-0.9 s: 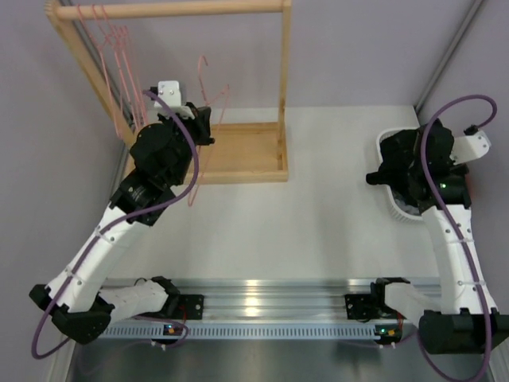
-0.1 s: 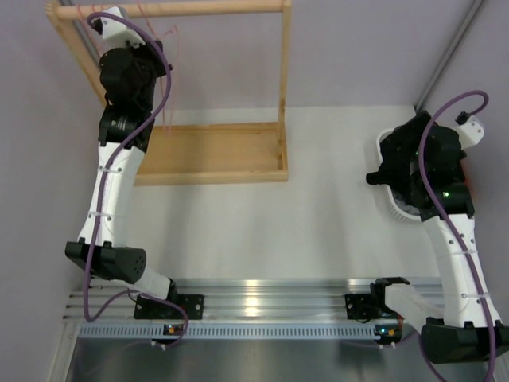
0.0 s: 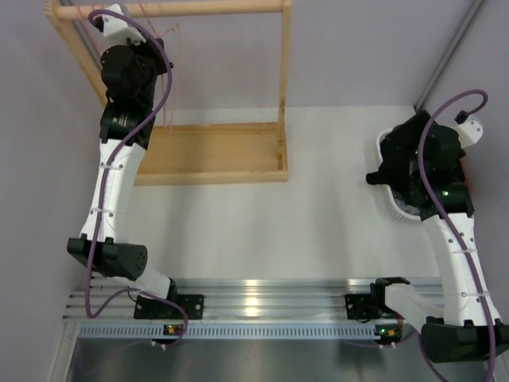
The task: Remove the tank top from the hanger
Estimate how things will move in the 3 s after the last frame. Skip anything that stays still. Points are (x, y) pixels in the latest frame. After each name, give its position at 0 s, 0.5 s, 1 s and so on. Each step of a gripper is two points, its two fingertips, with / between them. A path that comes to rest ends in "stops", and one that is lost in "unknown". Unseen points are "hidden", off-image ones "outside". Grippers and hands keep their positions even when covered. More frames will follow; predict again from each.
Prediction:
pink wire hanger: (165, 68) (156, 65) (145, 68) (137, 70) (135, 69) (138, 70) (142, 70)
robot's left gripper: (159, 41)/(159, 41) (146, 41)/(146, 41) (138, 45)/(139, 45) (119, 52)/(135, 41) (132, 91)/(156, 76) (156, 147)/(178, 142) (178, 176)/(198, 172)
robot's right gripper: (398, 127)/(422, 151) (396, 127)/(420, 149) (391, 126)/(416, 148) (384, 127)/(409, 148) (364, 126)/(391, 138) (347, 147)/(372, 151) (342, 163)/(367, 161)

